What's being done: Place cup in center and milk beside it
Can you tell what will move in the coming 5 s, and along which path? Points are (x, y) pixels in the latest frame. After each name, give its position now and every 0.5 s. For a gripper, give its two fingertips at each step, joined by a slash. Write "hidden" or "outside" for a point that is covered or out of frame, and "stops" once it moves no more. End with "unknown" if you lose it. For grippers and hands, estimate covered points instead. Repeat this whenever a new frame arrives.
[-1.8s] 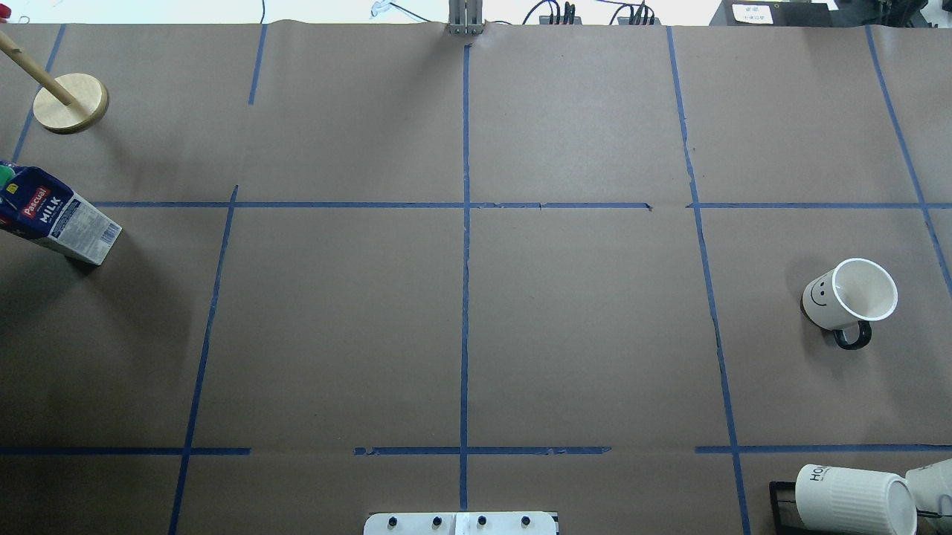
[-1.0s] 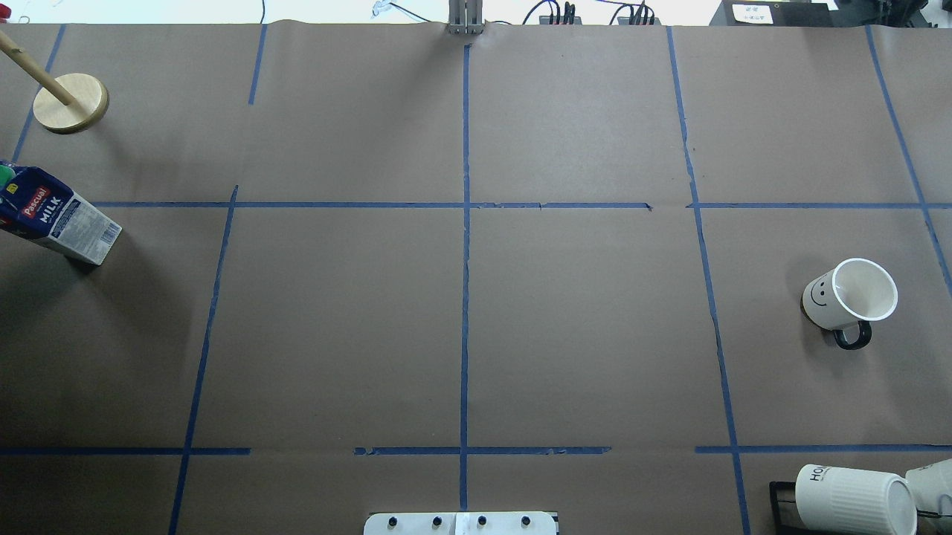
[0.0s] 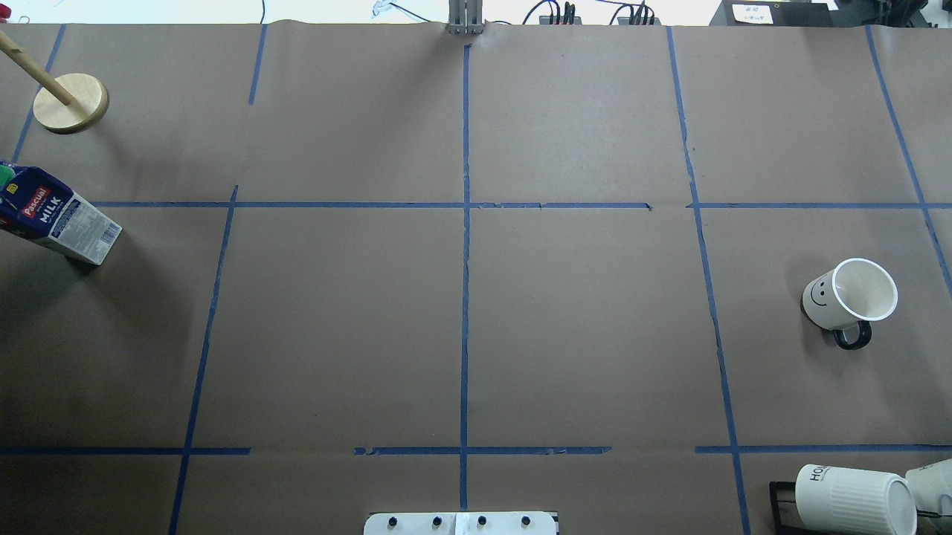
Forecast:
white mug with black handle: (849, 299) (849, 299) (849, 299) (801, 290) (702, 272) (603, 254) (561, 243) (521, 232) (489, 223) stops
robot's right gripper: outside (912, 276)/outside (859, 275)/(908, 272) (844, 282)/(876, 279) (800, 261)/(803, 261) (632, 250)/(636, 251) (530, 215)/(533, 215) (514, 215)/(518, 215) (515, 217)/(520, 217) (507, 192)/(544, 196) (641, 141)/(697, 156)

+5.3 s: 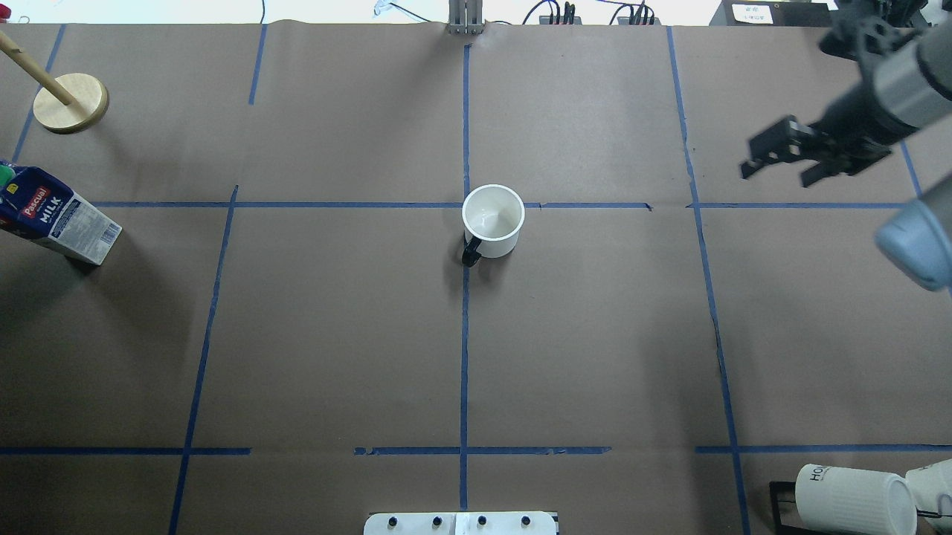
blue and white milk carton: (55, 214) (55, 214) (55, 214) (55, 214) (55, 213) (55, 201) (194, 208) (316, 217) (393, 217) (426, 218) (430, 218)
robot's left gripper: outside outside/(14, 194) outside/(34, 188) (3, 181)/(52, 196) (6, 190)/(53, 205) (21, 184)/(43, 192) (139, 183)/(166, 184) (338, 189)/(366, 186) (401, 190)/(428, 188) (415, 199)/(441, 198) (418, 199)/(444, 198)
robot's right gripper: (742, 173)/(797, 180) (812, 203)/(867, 204) (817, 207)/(872, 207) (819, 209)/(874, 209) (819, 210)/(874, 210) (817, 210)/(872, 210) (818, 210)/(872, 210) (817, 211)/(872, 211) (813, 215)/(867, 215) stops

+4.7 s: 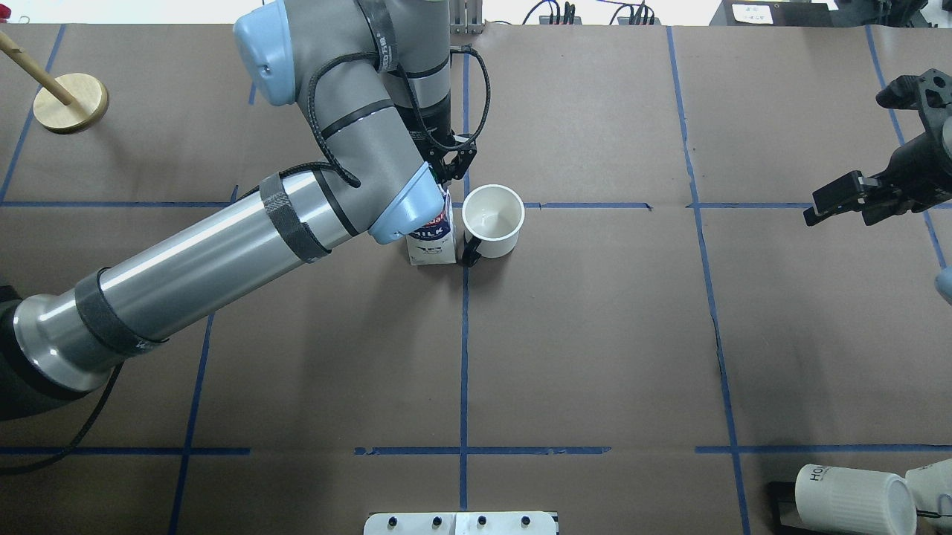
robot's left gripper: (417, 199)/(443, 198) (419, 200)/(445, 199) (402, 189)/(461, 185) (357, 156)/(426, 151) (179, 145)/(245, 159) outside outside outside outside outside outside
robot's right gripper: (808, 219)/(862, 219) (807, 220)/(861, 219) (805, 222)/(860, 220) (806, 222)/(860, 220) (866, 205)/(922, 199) outside outside outside outside outside outside

